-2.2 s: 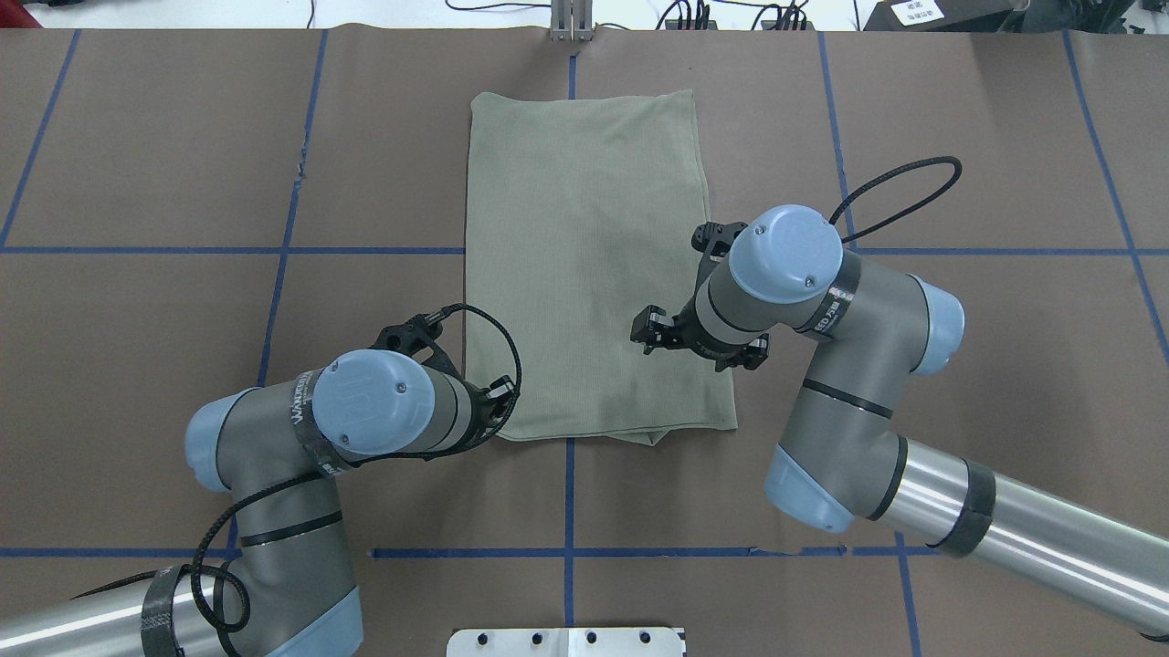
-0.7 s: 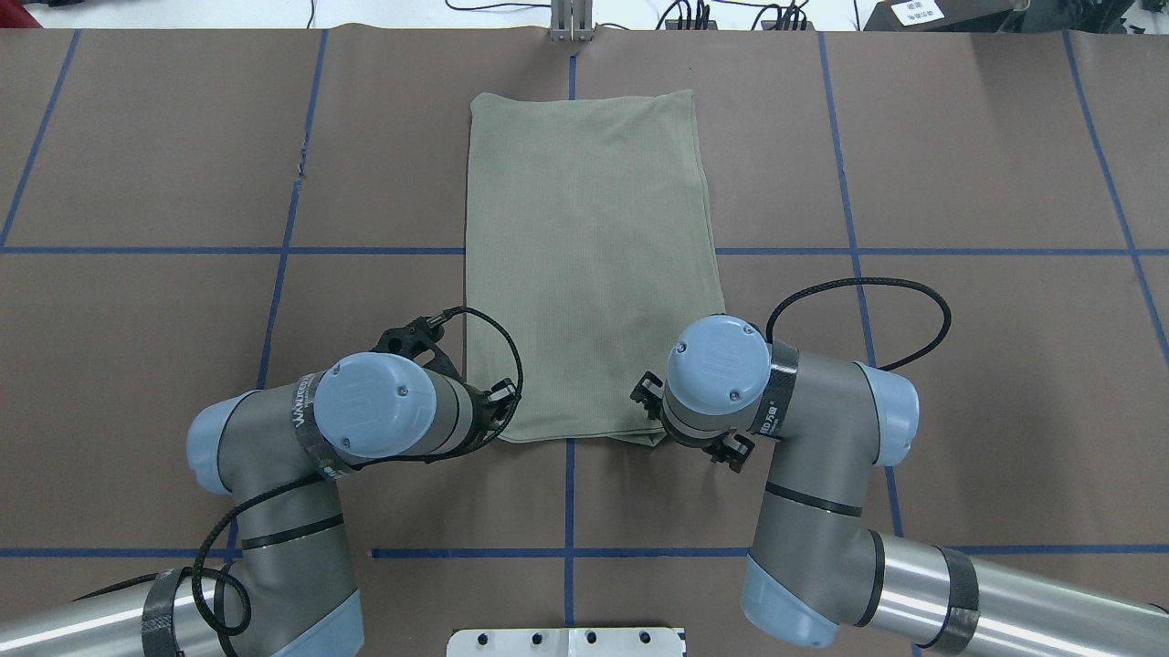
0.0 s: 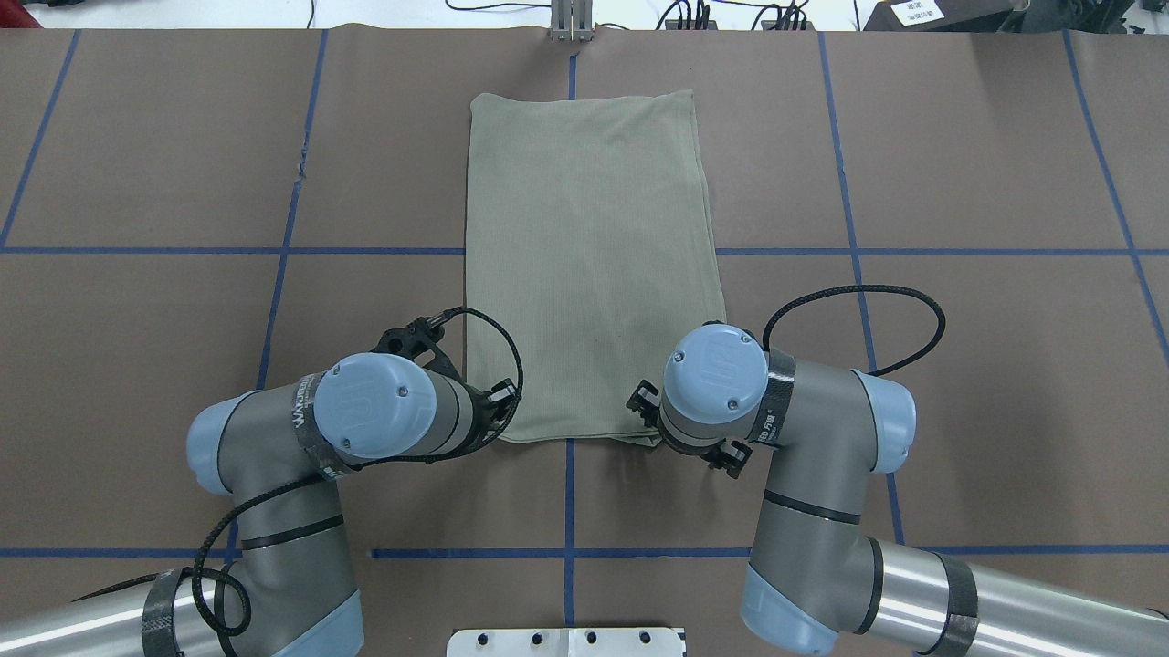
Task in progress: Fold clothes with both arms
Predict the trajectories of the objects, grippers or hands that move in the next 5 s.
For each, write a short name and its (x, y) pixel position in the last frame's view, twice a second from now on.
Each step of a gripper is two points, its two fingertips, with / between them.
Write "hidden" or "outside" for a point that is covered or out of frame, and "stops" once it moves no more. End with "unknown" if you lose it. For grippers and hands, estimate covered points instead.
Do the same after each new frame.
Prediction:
olive green garment: (594, 268) (594, 268) (594, 269) (594, 271) (594, 274) (593, 275) (588, 288) (572, 341) (568, 359) (565, 330) (566, 299)
robot's left gripper: (490, 426)/(493, 424) (490, 426)/(493, 424) (491, 430)/(494, 428) (492, 432)/(495, 430) (492, 434)/(494, 432) (493, 434)/(496, 432) (499, 454)/(502, 452) (479, 517)/(482, 515) (470, 532)/(474, 530) (467, 443)/(471, 441) (469, 321)/(472, 319)
robot's right gripper: (653, 421)/(711, 460) (645, 416)/(702, 454) (644, 412)/(700, 449) (650, 417)/(692, 445) (657, 418)/(682, 434) (664, 422)/(667, 423) (661, 418)/(663, 420) (678, 451)/(680, 453) (669, 475)/(672, 477) (638, 387)/(641, 389) (612, 282)/(615, 284)

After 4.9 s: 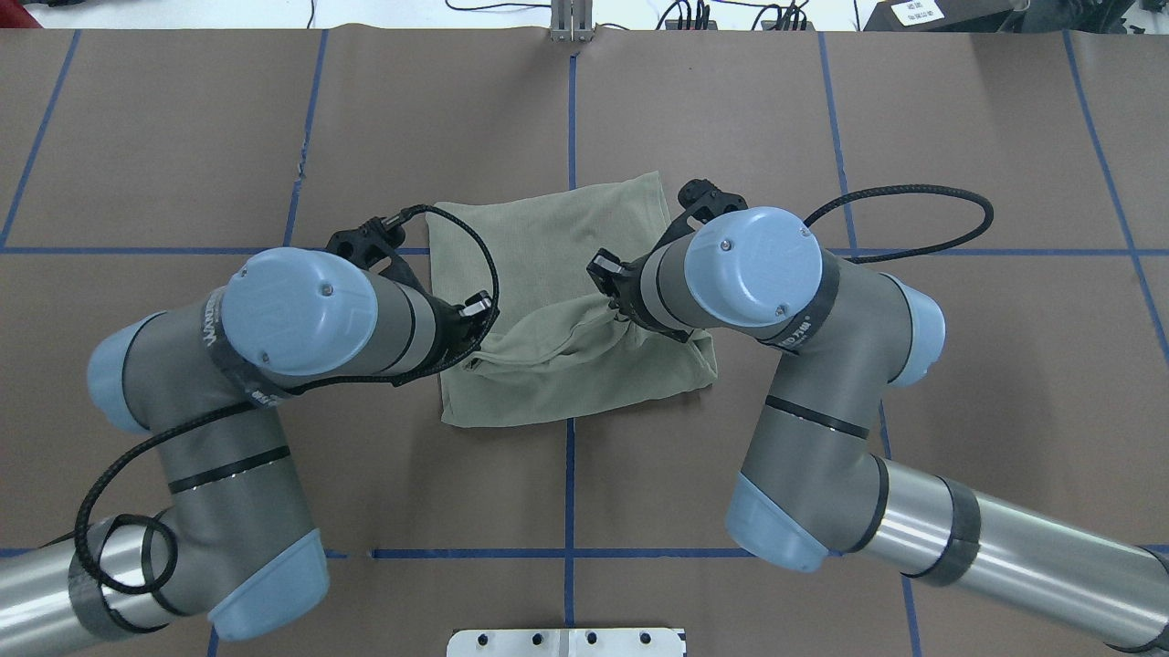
olive green garment: (566, 303) (563, 287) (563, 277) stops
robot's left gripper: (470, 345)/(473, 343) (461, 267)/(464, 265) (462, 233)/(465, 230) (417, 170)/(442, 149) (384, 168)/(436, 126) (349, 173)/(404, 137) (330, 175)/(387, 141) (330, 175)/(387, 140) (336, 175)/(393, 139) (331, 176)/(389, 140) (303, 169)/(361, 136)
robot's right gripper: (616, 302)/(619, 304) (604, 234)/(606, 236) (602, 204)/(605, 206) (603, 156)/(630, 179) (592, 133)/(644, 174) (560, 208)/(618, 237) (560, 229)/(622, 241) (575, 199)/(636, 204) (597, 164)/(657, 170) (567, 173)/(632, 179) (546, 246)/(611, 241)

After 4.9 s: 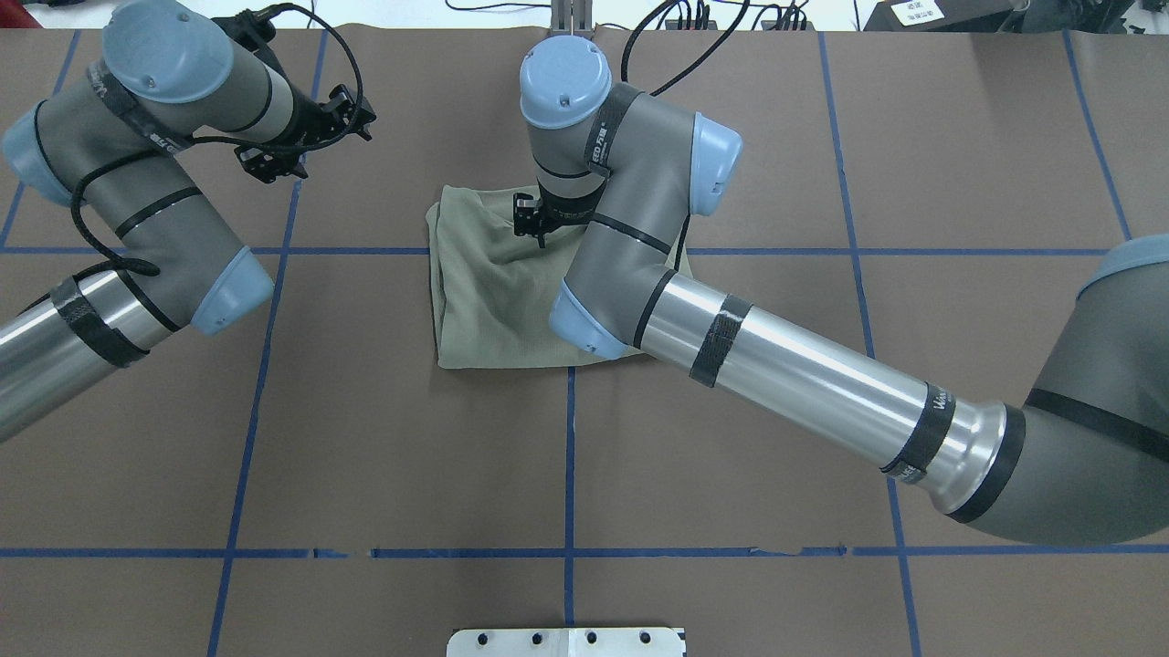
robot's left gripper: (308, 170)/(366, 137) (298, 169)/(357, 136) (297, 170)/(355, 137) (298, 169)/(356, 135) (263, 154)/(325, 125) (90, 158)/(164, 152) outside outside outside outside outside
robot's right gripper: (546, 239)/(611, 237) (551, 239)/(613, 232) (566, 224)/(626, 217) (594, 193)/(654, 186) (626, 146)/(688, 140) (771, 117)/(842, 101) (1015, 120)/(1088, 94) (1164, 175)/outside outside outside outside

